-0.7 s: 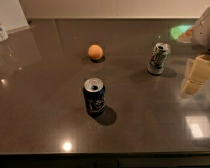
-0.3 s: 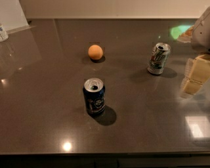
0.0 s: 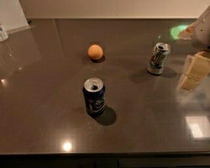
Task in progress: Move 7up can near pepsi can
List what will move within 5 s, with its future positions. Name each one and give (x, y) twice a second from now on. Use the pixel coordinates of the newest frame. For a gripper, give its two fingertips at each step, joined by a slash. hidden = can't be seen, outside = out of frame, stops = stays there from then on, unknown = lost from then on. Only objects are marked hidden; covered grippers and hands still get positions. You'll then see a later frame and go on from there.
silver and green 7up can: (159, 59) (159, 59) (159, 59) (159, 59) (159, 59) (159, 59) (159, 59) (157, 59) (154, 60) (147, 68) (139, 79)
robot gripper: (181, 92)/(179, 36) (176, 84)/(180, 34) (171, 79)/(180, 35) (167, 74)/(179, 36) (163, 70)/(178, 37) (159, 68)/(170, 42) (154, 66)/(162, 48) (153, 63)/(155, 54) (151, 63)/(152, 55) (145, 71)/(146, 62) (137, 82)/(139, 72)

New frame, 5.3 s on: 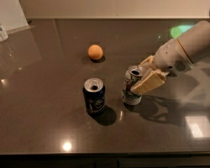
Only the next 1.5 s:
silver and green 7up can: (134, 85) (127, 91) (124, 93) (122, 93)
robot gripper: (133, 90)/(134, 78) (127, 96)/(128, 83) (123, 98)/(124, 85) (121, 99)/(122, 85)

